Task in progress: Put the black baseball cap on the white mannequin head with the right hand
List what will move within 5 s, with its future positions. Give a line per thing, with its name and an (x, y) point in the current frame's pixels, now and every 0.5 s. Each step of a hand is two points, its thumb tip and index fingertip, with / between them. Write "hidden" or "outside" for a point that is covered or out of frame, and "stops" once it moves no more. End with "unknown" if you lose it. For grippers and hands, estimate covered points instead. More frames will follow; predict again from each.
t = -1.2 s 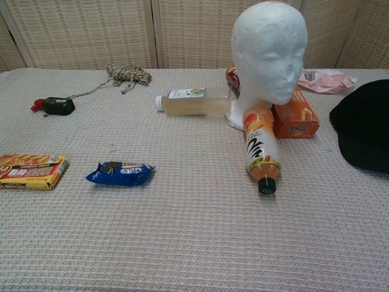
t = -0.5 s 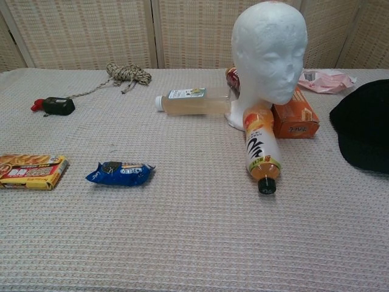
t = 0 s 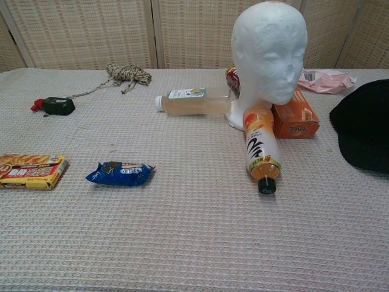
black baseball cap: (373, 124) (373, 124) (373, 124) (373, 119) (371, 110) (377, 87) (376, 55) (333, 15) (287, 7) (282, 22) (277, 30)
right robot hand: outside outside outside outside outside outside outside outside outside (310, 47)/(315, 30) (322, 72)/(340, 47)

